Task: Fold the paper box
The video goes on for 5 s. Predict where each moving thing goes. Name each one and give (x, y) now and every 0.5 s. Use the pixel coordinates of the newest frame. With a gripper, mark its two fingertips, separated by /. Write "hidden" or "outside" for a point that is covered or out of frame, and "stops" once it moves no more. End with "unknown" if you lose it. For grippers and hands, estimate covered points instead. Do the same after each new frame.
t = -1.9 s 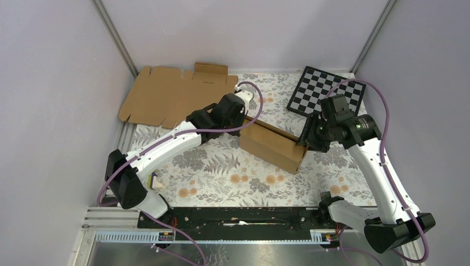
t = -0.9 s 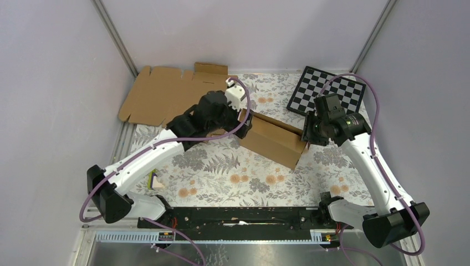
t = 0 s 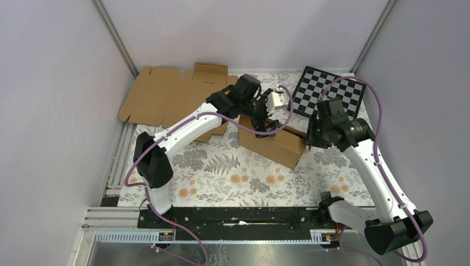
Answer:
robot's left gripper: (272, 114)/(275, 134) (275, 122)/(278, 140) (278, 125)/(280, 136) stops

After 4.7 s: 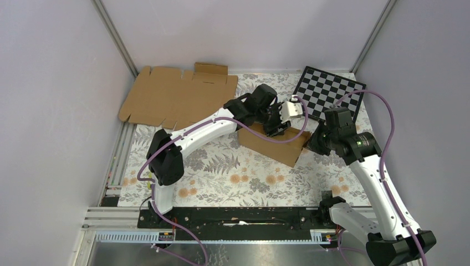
robot's left gripper: (281, 124)/(283, 133) (281, 124)/(283, 133) (281, 124)/(283, 133) (281, 124)/(283, 132) (281, 121)/(284, 133) (279, 121)/(283, 135) (278, 123)/(281, 134) (278, 123)/(281, 134) (274, 119)/(280, 137) (246, 107)/(248, 108) (243, 107)/(243, 107)
robot's right gripper: (305, 145)/(305, 145) (307, 146)/(307, 146) (305, 145)/(305, 145) (303, 146)/(303, 146) (305, 147)/(305, 147) (303, 144)/(317, 148) (308, 137)/(310, 137) (305, 140)/(305, 140) stops

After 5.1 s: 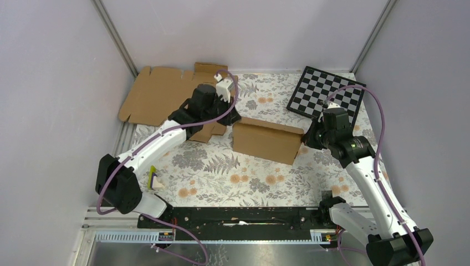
robot's left gripper: (241, 117)/(241, 117) (240, 121)/(240, 121) (240, 122)/(240, 122) (240, 123)/(240, 123) (238, 127)/(239, 127) (236, 127)/(237, 127) (235, 129)/(235, 129) (208, 123)/(228, 128) (186, 130)/(208, 135) (182, 137)/(204, 142) (182, 136)/(204, 141)
robot's right gripper: (302, 139)/(302, 139) (293, 142)/(313, 146) (299, 123)/(299, 123) (296, 134)/(296, 134) (300, 136)/(300, 136) (303, 133)/(303, 133) (291, 137)/(309, 141) (284, 118)/(304, 116) (259, 128)/(275, 116) (256, 137)/(268, 120) (257, 140)/(264, 128)

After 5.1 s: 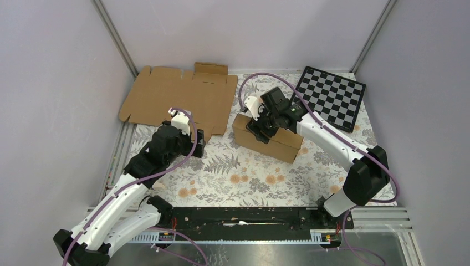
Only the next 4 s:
brown cardboard box: (267, 138) (314, 106) (340, 83) (339, 88) (335, 89) stops
robot's left gripper: (182, 136)/(204, 141) (183, 136)/(205, 142) (187, 136)/(208, 140) (195, 140)/(215, 142) (188, 137)/(208, 138) (159, 136)/(179, 132) (155, 132)/(174, 127) (166, 126)/(185, 125) (166, 127)/(186, 126)
robot's right gripper: (258, 139)/(265, 126) (288, 104)/(298, 93) (322, 79)/(335, 70) (297, 81)/(320, 77) (295, 124)/(316, 122) (305, 130)/(325, 131) (309, 128)/(329, 131) stops

